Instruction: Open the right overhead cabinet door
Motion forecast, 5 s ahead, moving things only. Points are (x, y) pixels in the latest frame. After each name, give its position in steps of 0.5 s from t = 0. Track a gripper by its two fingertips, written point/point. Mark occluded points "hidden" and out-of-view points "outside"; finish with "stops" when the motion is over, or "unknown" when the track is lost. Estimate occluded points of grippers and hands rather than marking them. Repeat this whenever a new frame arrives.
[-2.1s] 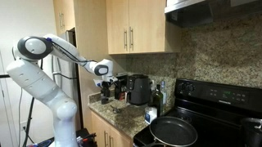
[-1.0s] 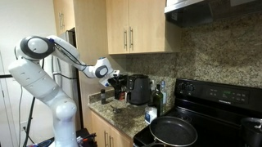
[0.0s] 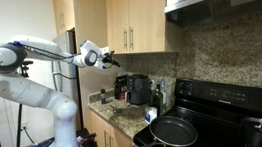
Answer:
gripper: (120, 66)/(114, 64) (116, 49)/(110, 48) (117, 43)/(111, 43) (120, 31)/(115, 32) (121, 32)/(116, 34) (129, 39)/(124, 40) (129, 41)/(124, 42) (132, 42)/(127, 42) (134, 42)/(131, 42) (133, 42)/(132, 42) (130, 39)/(129, 40)

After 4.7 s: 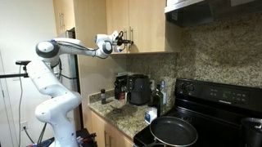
gripper: (133, 42)/(132, 42) (128, 33)/(127, 33) (127, 28)/(125, 29) (126, 41)/(121, 42) (125, 43)/(119, 44) (126, 45)/(121, 46) (131, 40)/(126, 41) (131, 39)/(126, 40) (132, 39)/(128, 39) (135, 37)/(131, 38) (134, 38)/(131, 38)

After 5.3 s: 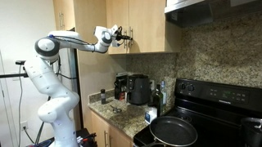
gripper: (132, 39)/(131, 39) (132, 39)/(131, 39) (127, 35)/(126, 35) (116, 23)/(115, 24) (110, 30)/(107, 33) (111, 32)/(107, 35) (120, 35)/(116, 36) (123, 36)/(119, 37) (130, 38)/(125, 39) (132, 37)/(127, 38) (135, 39)/(131, 40)

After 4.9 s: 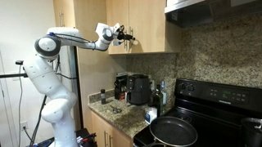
light wooden cabinet door with metal bar handle: (147, 26) (147, 26) (147, 26) (147, 26) (146, 26) (144, 26) (142, 26) (140, 25) stops
gripper: (135, 39)/(130, 40) (136, 39)/(132, 40) (133, 39)/(132, 40) (133, 39)/(132, 40) (131, 39)/(130, 39) (127, 38)/(126, 38) (123, 36)/(122, 36) (121, 34)/(120, 34) (121, 32)/(120, 33) (122, 31)/(121, 32) (122, 30)/(121, 31)

